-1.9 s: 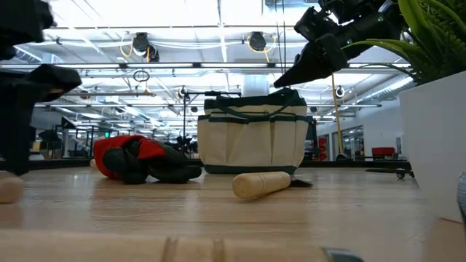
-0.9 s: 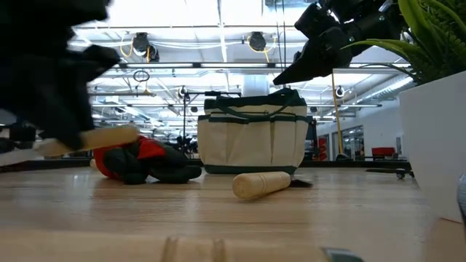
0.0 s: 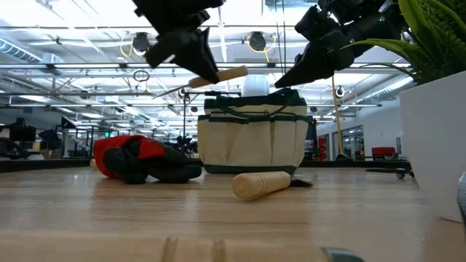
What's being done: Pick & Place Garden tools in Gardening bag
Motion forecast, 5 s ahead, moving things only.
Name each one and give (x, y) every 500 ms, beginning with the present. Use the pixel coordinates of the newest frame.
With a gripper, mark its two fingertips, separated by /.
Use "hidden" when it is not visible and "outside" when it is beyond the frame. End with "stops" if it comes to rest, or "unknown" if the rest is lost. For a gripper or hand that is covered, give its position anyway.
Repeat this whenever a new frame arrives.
narrow wooden-handled trowel: (199, 82) (226, 71) (249, 58) (257, 63) (253, 81) (249, 90) (245, 93) (238, 102) (231, 110) hidden hidden
beige and green gardening bag: (253, 134) (253, 134) (253, 134) (252, 134) (250, 135) (248, 135) (245, 135) (243, 137) (242, 137) (238, 135) (232, 132)
robot's left gripper: (219, 76)/(218, 79) (241, 63)/(241, 66) (260, 46)/(261, 47) (270, 46)/(271, 46) (265, 63)/(265, 61) (264, 95)/(263, 93) (260, 84)/(259, 83) (256, 101)/(255, 99) (244, 110)/(243, 108) (237, 110)/(236, 108) (232, 113)/(230, 110)
robot's right gripper: (279, 84)/(277, 85) (280, 86)/(278, 87) (282, 90)/(280, 90) (287, 95)/(283, 94) (285, 95)/(284, 94) (282, 85)/(282, 85) (277, 67)/(274, 65) (260, 94)/(257, 90) (263, 117)/(262, 113) (259, 108)/(259, 108) (258, 103)/(258, 103)

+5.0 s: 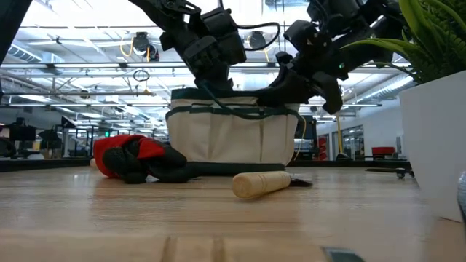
robot's left gripper: (232, 113)/(230, 110) (235, 117)/(232, 116) (243, 99)/(234, 100) (234, 80)/(229, 81) (222, 103)/(219, 102) (228, 100)/(228, 100) (232, 95)/(232, 95) (234, 92)/(234, 92) (232, 90)/(232, 91) (217, 57)/(218, 58) (199, 64)/(200, 64)
robot's right gripper: (258, 103)/(258, 103) (258, 101)/(257, 101) (260, 105)/(260, 105) (261, 107)/(261, 107) (262, 107)/(261, 107) (259, 102)/(259, 102) (259, 103)/(259, 103) (260, 104)/(259, 103) (258, 102)/(257, 97) (261, 86)/(258, 82) (270, 83)/(263, 79)

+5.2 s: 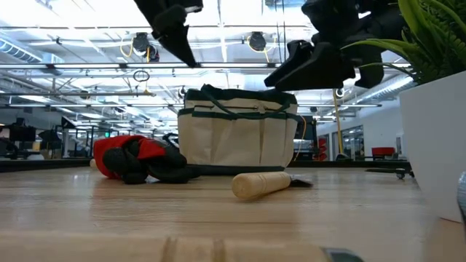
wide wooden-handled trowel: (271, 184) (271, 184) (271, 184) (271, 184) (271, 184) (269, 184) (266, 183) (262, 172) (255, 120) (250, 55) (245, 63)
robot's left gripper: (195, 67)/(196, 67) (189, 70)/(190, 70) (197, 65)/(199, 64) (199, 63)/(200, 62) (199, 60)/(200, 58) (199, 60)/(200, 59) (199, 60)/(200, 58) (199, 60)/(200, 59) (199, 60)/(200, 59) (198, 60)/(199, 59) (209, 46)/(209, 45)
robot's right gripper: (275, 89)/(266, 85) (301, 98)/(280, 97) (303, 115)/(274, 114) (284, 149)/(253, 147) (290, 175)/(262, 168) (290, 184)/(264, 177) (284, 201)/(265, 195) (279, 198)/(269, 195) (261, 129)/(253, 128) (247, 48)/(243, 48) (241, 63)/(241, 63)

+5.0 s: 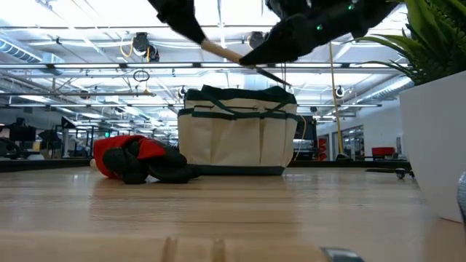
wide wooden-handled trowel: (245, 63) (250, 68) (256, 72) (262, 74) (260, 75) (248, 83) hidden hidden hidden hidden hidden
robot's left gripper: (209, 46)/(209, 45) (228, 39)/(227, 41) (234, 50)/(232, 56) (242, 62)/(237, 72) (241, 70)/(240, 74) (223, 87)/(221, 90) (213, 95)/(212, 97) (219, 105)/(218, 106) (225, 107)/(225, 107) (222, 113)/(222, 113) (231, 126)/(231, 127)
robot's right gripper: (241, 63)/(241, 63) (242, 67)/(243, 69) (245, 73)/(246, 76) (245, 70)/(245, 74) (244, 67)/(245, 72) (244, 66)/(244, 73) (251, 63)/(246, 67) (259, 93)/(254, 93) (263, 105)/(260, 105) (258, 100)/(258, 100) (260, 100)/(260, 100)

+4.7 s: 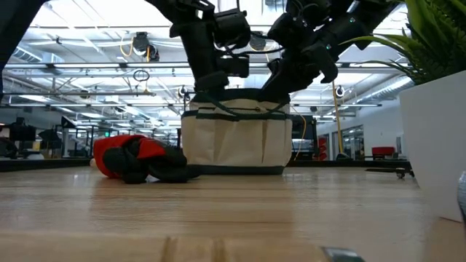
robot's left gripper: (226, 127)/(226, 128) (227, 129)/(228, 130) (230, 123)/(229, 126) (232, 87)/(232, 87) (222, 105)/(222, 105) (214, 127)/(214, 128) (219, 102)/(219, 102) (220, 120)/(220, 120) (221, 104)/(221, 104) (208, 63)/(208, 63) (201, 46)/(201, 45)
robot's right gripper: (259, 100)/(258, 100) (261, 99)/(261, 99) (259, 97)/(259, 97) (259, 97)/(259, 97) (260, 97)/(259, 97) (260, 97)/(260, 97) (260, 97)/(260, 97) (260, 97)/(260, 97) (260, 97)/(259, 97) (259, 93)/(254, 93) (256, 61)/(252, 65)

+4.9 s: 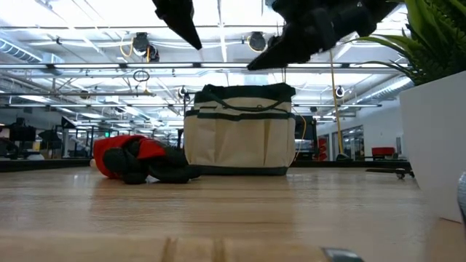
wooden-handled hand rake: (233, 249) (233, 249) (233, 249) (233, 249) (233, 249) (233, 249) (233, 249) (233, 249) (233, 249) (249, 244) (253, 239)
robot's left gripper: (201, 49)/(201, 49) (197, 36)/(197, 36) (177, 18)/(176, 17) outside (131, 4)/(129, 3) outside (139, 25)/(137, 23) outside (98, 1)/outside outside (50, 167)/outside
robot's right gripper: (254, 68)/(250, 70) (269, 34)/(262, 41) outside/(281, 13) outside outside outside outside outside outside stops

